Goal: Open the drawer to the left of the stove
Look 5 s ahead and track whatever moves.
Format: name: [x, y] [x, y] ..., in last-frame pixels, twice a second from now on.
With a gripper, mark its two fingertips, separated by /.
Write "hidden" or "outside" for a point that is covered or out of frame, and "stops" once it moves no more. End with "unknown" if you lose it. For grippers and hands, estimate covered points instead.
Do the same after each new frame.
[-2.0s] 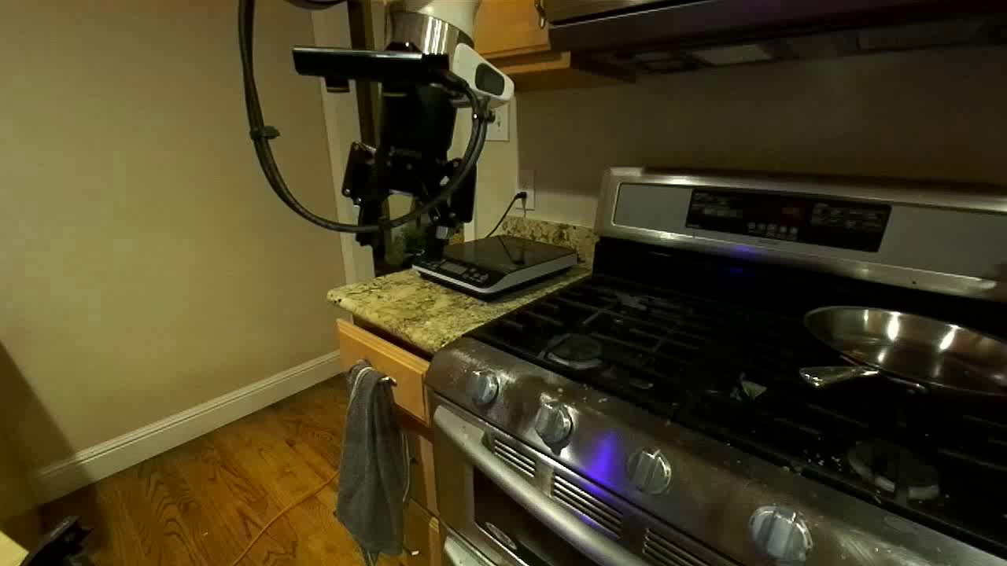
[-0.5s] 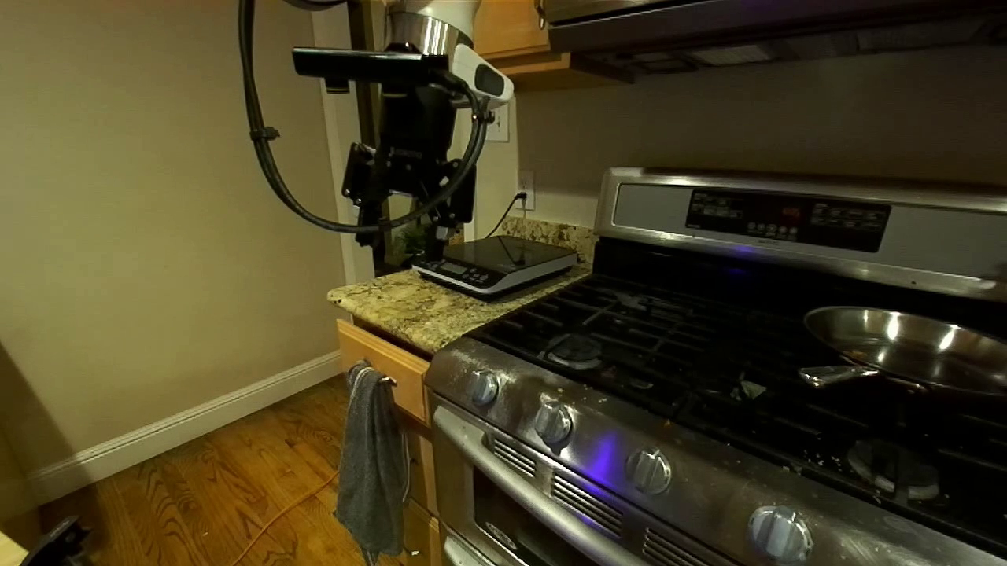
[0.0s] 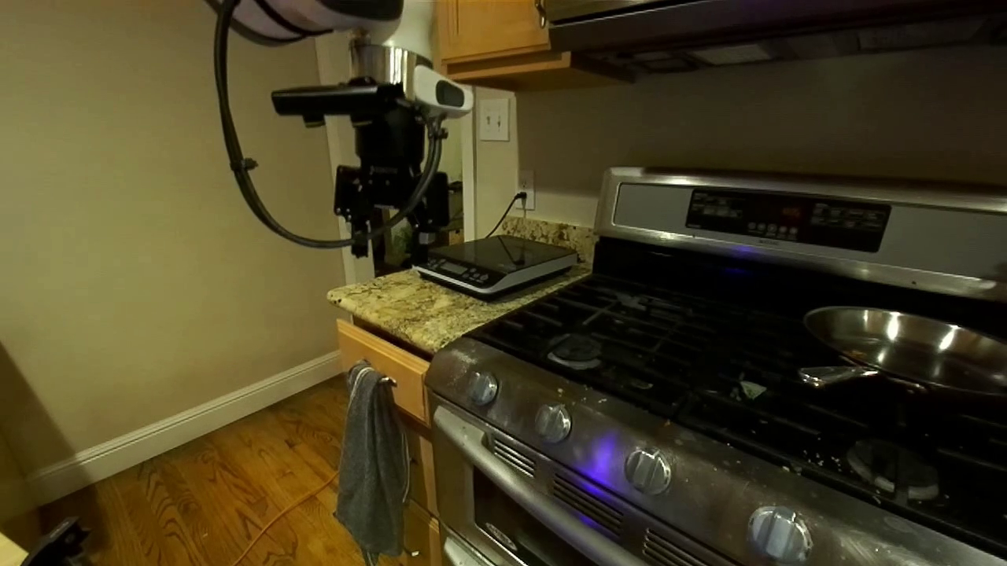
gripper: [421, 264]/[366, 255] [364, 283]/[317, 277] [357, 286]/[310, 279] [343, 284]/[294, 280] [319, 308]/[265, 311] [319, 317]/[264, 323] [321, 315]/[265, 323] [321, 334]/[268, 348] [321, 342]/[269, 358] [326, 338]/[275, 356] [338, 345]/[290, 364]

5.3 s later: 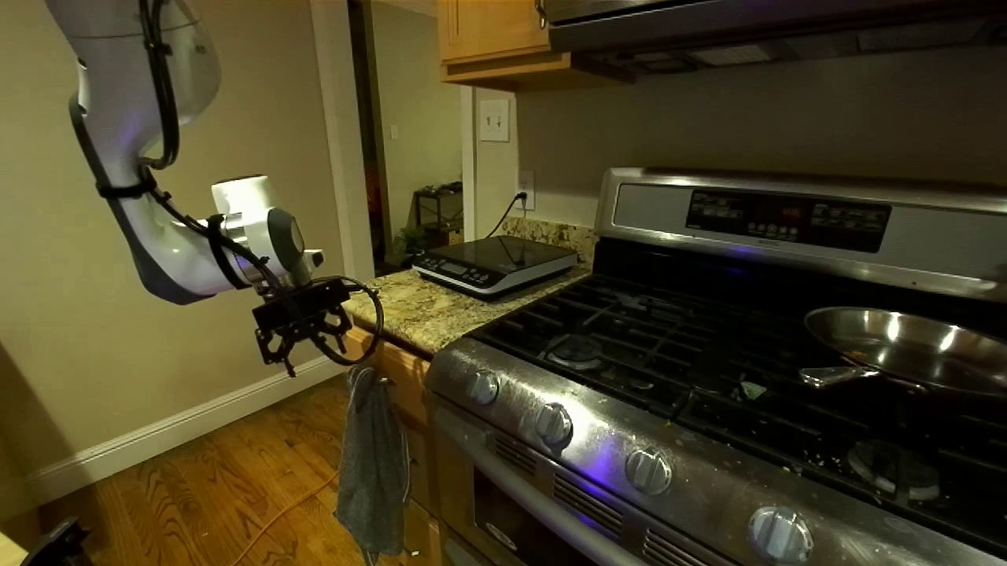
gripper: [342, 351]/[296, 372] [343, 350]/[302, 376] [355, 361]/[317, 389] [377, 361]/[341, 389] [378, 363]/[341, 391] [376, 364]/[339, 391] [375, 364]/[338, 391] [372, 365]/[336, 393] [372, 370]/[344, 393] [372, 371]/[361, 380] [370, 372]/[362, 379]

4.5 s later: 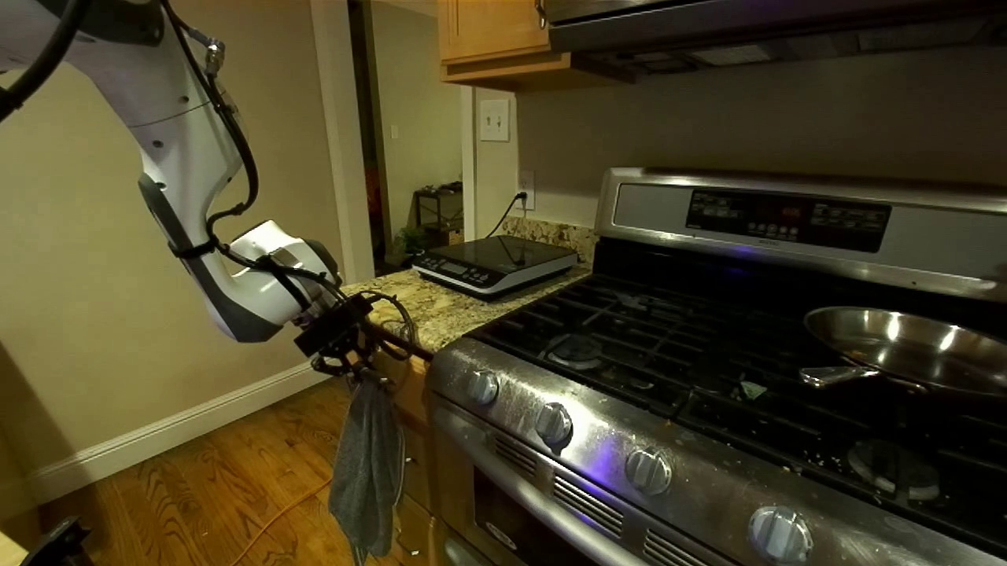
wooden drawer: [384, 369] [384, 369] [379, 379] [369, 389] [363, 393] [362, 393] [355, 396] [340, 403] stops
grey towel: [367, 467] [365, 467] [345, 479] [317, 489] [307, 493] [305, 494] [298, 496] [276, 503] stops
gripper: [372, 371]/[362, 379] [370, 373]/[362, 380] [349, 382]/[340, 389] [316, 396]/[307, 404] [304, 402]/[295, 410] [305, 401]/[296, 409] [298, 404]/[289, 412] [267, 418]/[256, 427] [258, 416]/[227, 444] [237, 386]/[189, 427] [206, 384]/[146, 421]

